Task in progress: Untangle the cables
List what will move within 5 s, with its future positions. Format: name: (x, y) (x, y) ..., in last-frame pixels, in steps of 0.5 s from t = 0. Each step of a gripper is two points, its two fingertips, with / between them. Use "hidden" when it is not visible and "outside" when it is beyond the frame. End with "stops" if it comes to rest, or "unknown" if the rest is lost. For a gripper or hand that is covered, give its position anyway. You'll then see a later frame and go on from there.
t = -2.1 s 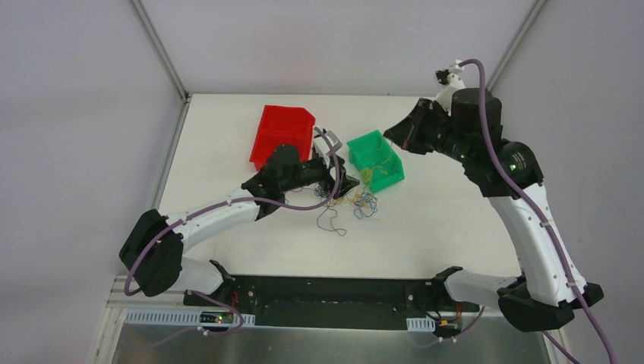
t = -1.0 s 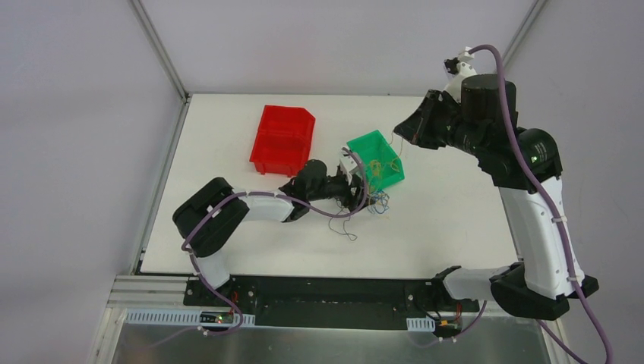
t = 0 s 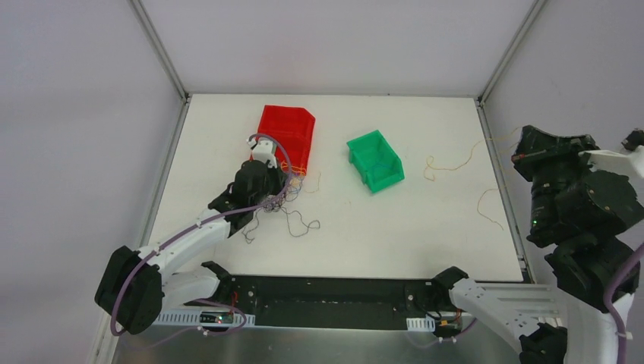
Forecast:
yellow cable: (465, 165) (384, 146) (322, 139) (284, 132) (276, 134) (277, 143) (275, 150) (275, 153) (278, 157) (285, 159) (284, 156)
long black cable: (284, 216) (280, 222) (265, 230) (259, 233) (259, 232) (259, 232) (259, 232) (262, 231) (266, 229) (280, 215) (282, 207)
blue and yellow cable tangle: (290, 185) (288, 191) (260, 193) (248, 192) (248, 191) (248, 191) (249, 191) (255, 192) (265, 194) (286, 183) (284, 176)
short black cable: (272, 204) (269, 210) (252, 216) (245, 219) (245, 219) (245, 219) (245, 219) (250, 217) (255, 216) (274, 199) (276, 192)
robot's left gripper: (287, 172)/(287, 172) (282, 180)/(282, 180) (247, 189)/(247, 189) (234, 189)/(234, 189) (234, 189)/(234, 189) (234, 189)/(234, 189) (234, 189)/(234, 189) (234, 189)/(234, 189) (253, 185)/(253, 185) (279, 169)/(279, 169) (281, 163)/(281, 163)
robot's right gripper: (527, 125)/(527, 125) (415, 109)/(415, 109) (335, 102)/(335, 102) (291, 72)/(291, 72) (280, 77)/(280, 77) (289, 115)/(289, 115) (281, 136)/(281, 136) (282, 154)/(287, 152) (283, 130)/(299, 126) (311, 179)/(332, 174) (292, 208)/(312, 198)

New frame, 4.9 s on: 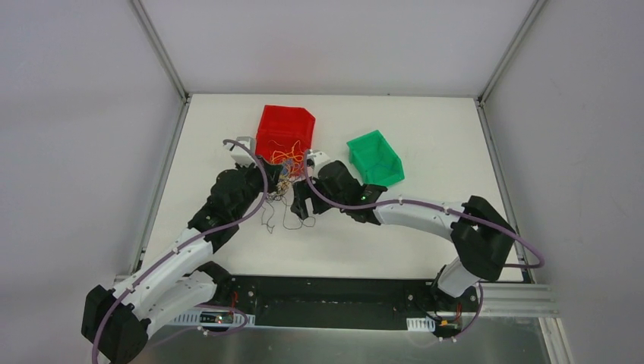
long black cable: (283, 207) (276, 202) (314, 182) (352, 174) (376, 179) (377, 182) (372, 183) (367, 187) (364, 191) (376, 187) (374, 187)
blue and yellow cable tangle: (285, 176) (277, 176) (240, 175) (231, 178) (275, 199) (290, 203) (284, 199) stops
short black cable: (277, 192) (271, 190) (304, 176) (323, 174) (341, 184) (349, 184) (354, 182) stops
robot's left gripper: (281, 163)/(281, 163) (271, 163)/(271, 163) (226, 170)/(226, 170) (215, 176)/(215, 176) (243, 179)/(268, 170) (307, 176)/(327, 188) (334, 184)/(345, 207) (339, 184)/(347, 203) (339, 186)/(344, 196) (329, 173)/(331, 176) (329, 176)/(341, 204)
robot's right gripper: (292, 208)/(312, 198) (297, 214)/(299, 213) (345, 170)/(345, 170) (414, 153)/(414, 153) (409, 154)/(409, 154) (407, 153)/(407, 153) (402, 157)/(402, 157) (388, 164)/(388, 164) (382, 168)/(382, 168) (408, 160)/(408, 160) (399, 164)/(399, 164)

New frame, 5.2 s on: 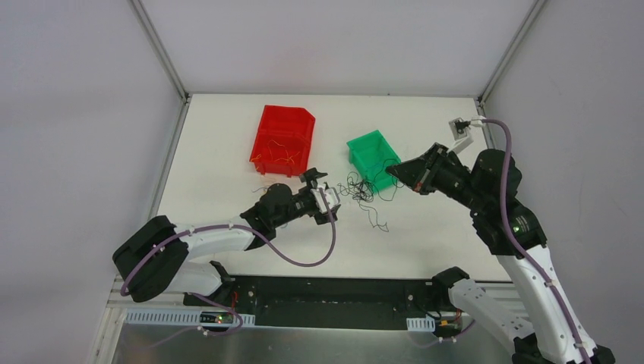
long black cable: (365, 189) (353, 193) (356, 197) (353, 189) (349, 174) (342, 183) (317, 194) (315, 197) (307, 194) (305, 193) (313, 187)
short black cable: (352, 186) (343, 188) (346, 192) (337, 185) (306, 173) (284, 180) (292, 183) (301, 186) (299, 185) (300, 186) (292, 176)
robot's left gripper: (329, 174)/(342, 202) (333, 178)/(344, 206) (335, 178)/(345, 201) (330, 180)/(330, 180) (263, 157)/(263, 157) (257, 167)/(257, 167) (281, 170)/(281, 170) (295, 176)/(295, 176) stops
robot's right gripper: (388, 167)/(388, 167) (379, 168)/(379, 168) (371, 170)/(371, 170) (383, 166)/(383, 166) (457, 163)/(457, 163) (474, 166)/(474, 166) (374, 186)/(387, 186) (336, 210)/(358, 198) (326, 221)/(344, 206) (312, 217)/(328, 202) (312, 200)/(312, 200)

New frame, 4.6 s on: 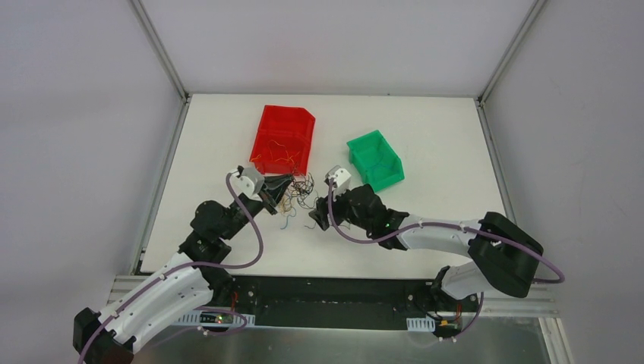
yellow cable: (279, 157) (279, 157) (279, 157) (279, 157) (279, 157) (279, 157) (279, 157) (279, 157) (279, 157) (274, 159) (266, 163)
long black cable: (306, 193) (316, 184) (365, 178) (427, 175) (402, 168) (365, 155) (329, 130) (308, 101) (289, 96) (279, 114) (282, 132)
blue and yellow cable tangle: (286, 204) (280, 202) (275, 200) stops
short black cable: (301, 186) (288, 172) (272, 168) (260, 178) (264, 184) (262, 184) (258, 184) stops
robot's left gripper: (293, 174)/(293, 174) (285, 171)/(285, 171) (253, 166)/(253, 166) (241, 166)/(241, 166) (256, 170)/(256, 170) (252, 173)/(252, 173) (245, 180)/(245, 180) stops
robot's right gripper: (309, 213)/(323, 201) (316, 196)/(316, 196) (397, 165)/(397, 165) (455, 180)/(455, 180) (419, 163)/(419, 163) (372, 139)/(372, 139) (339, 116)/(339, 116) (315, 82)/(315, 82) (297, 94)/(297, 94) (292, 125)/(292, 125) (291, 146)/(291, 146)

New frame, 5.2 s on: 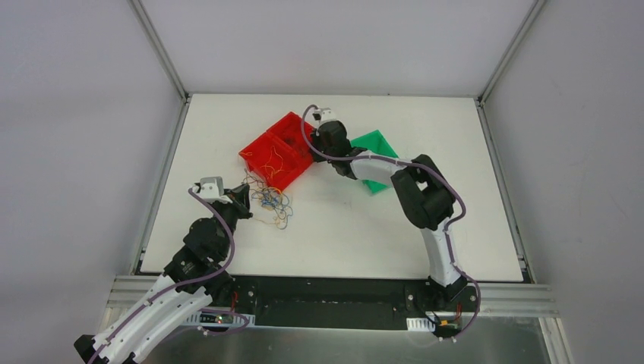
red two-compartment bin: (282, 151) (290, 154) (294, 155) stops
long black cable: (294, 138) (304, 145) (308, 148) stops
blue and yellow cable tangle: (271, 201) (271, 201) (271, 201) (271, 201) (271, 201) (271, 201) (275, 203) (281, 204) (287, 207) stops
short black cable: (257, 187) (257, 187) (257, 187) (257, 187) (258, 187) (259, 187) (268, 192) (281, 199) (292, 206) (303, 203) (325, 188)
robot's left gripper: (247, 183)/(247, 183) (247, 183)/(247, 183) (247, 183)/(247, 183) (248, 183)/(248, 183) (249, 183)/(249, 183) (251, 183)/(251, 183) (260, 184)/(260, 184) (274, 181)/(274, 181) (290, 183)/(290, 183) (274, 175)/(297, 186) (273, 185)/(298, 197)
robot's right gripper: (310, 150)/(310, 150) (313, 160)/(314, 159) (304, 144)/(319, 142) (308, 113)/(323, 113) (309, 132)/(310, 132) (306, 142)/(315, 142) (301, 132)/(325, 129) (295, 200)/(313, 186) (287, 207)/(302, 191) (299, 189)/(299, 189) (329, 170)/(329, 170)

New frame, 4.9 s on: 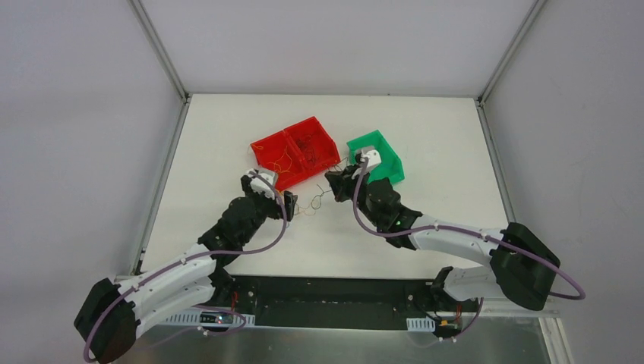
blue and yellow cable tangle: (286, 208) (290, 207) (295, 200) (274, 195) (271, 198) (269, 202) stops
short black cable: (324, 189) (333, 181) (336, 177) (379, 176) (360, 175) hidden hidden hidden hidden (320, 152) (319, 151)
robot's left gripper: (270, 183)/(297, 194) (290, 188)/(310, 206) (305, 191)/(305, 191) (263, 180)/(263, 180) (255, 178)/(255, 178) (255, 179)/(255, 179) (256, 180)/(256, 180) (256, 180)/(256, 180) (256, 180)/(256, 180) (258, 180)/(258, 180) (269, 182)/(269, 182)
robot's right gripper: (327, 172)/(327, 172) (337, 164)/(337, 164) (342, 165)/(342, 165) (392, 161)/(392, 161) (366, 150)/(366, 150) (322, 130)/(322, 130) (308, 141)/(308, 141) (323, 145)/(323, 145) (320, 156)/(328, 154) (314, 152)/(332, 148) (305, 182)/(322, 170)

